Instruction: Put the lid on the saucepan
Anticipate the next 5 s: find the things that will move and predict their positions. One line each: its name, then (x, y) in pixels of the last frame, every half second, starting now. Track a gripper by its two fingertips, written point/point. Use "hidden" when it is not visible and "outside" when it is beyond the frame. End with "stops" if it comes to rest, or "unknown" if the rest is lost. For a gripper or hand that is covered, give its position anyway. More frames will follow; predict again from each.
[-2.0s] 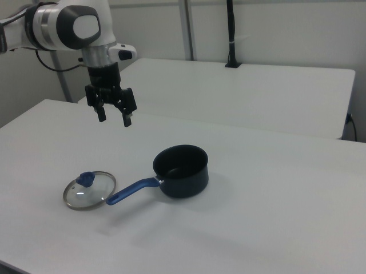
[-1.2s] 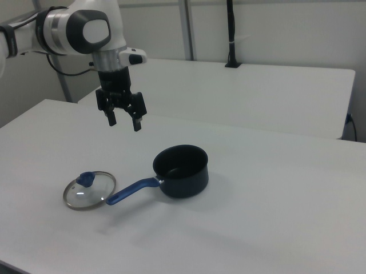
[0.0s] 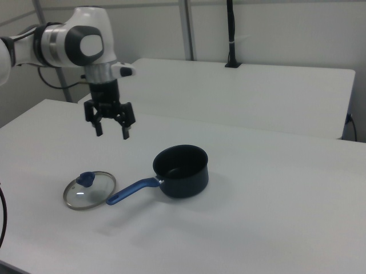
gripper: (127, 139)/(103, 136) (104, 148)/(79, 148) (101, 163)/(76, 163) (96, 172)/(71, 172) (95, 177)/(71, 178) (93, 181)/(77, 182) (93, 181)/(78, 182) (101, 175)/(76, 176) (91, 181)/(65, 183) (92, 182)/(69, 183) (90, 184)/(72, 184)

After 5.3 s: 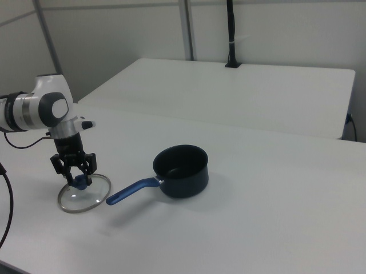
glass lid with blue knob: (84, 193) (86, 183) (87, 173) (112, 166) (136, 159) (161, 151) (167, 154) (173, 157) (179, 159) stops
gripper: (89, 184)/(73, 185) (92, 183)/(75, 183) (92, 166)/(76, 166) (104, 141)/(87, 140) (133, 133)/(117, 131) (166, 144)/(150, 141) (181, 151)/(165, 148) (185, 153)/(169, 150) stops

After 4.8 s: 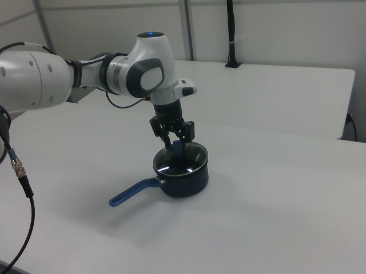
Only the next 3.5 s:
gripper: (186, 152)/(170, 149) (187, 152)/(171, 149) (190, 151)/(167, 145) (189, 151)/(167, 146) (185, 153)/(163, 148) (178, 152)/(156, 147) (178, 155)/(156, 150) (166, 148)/(143, 143)

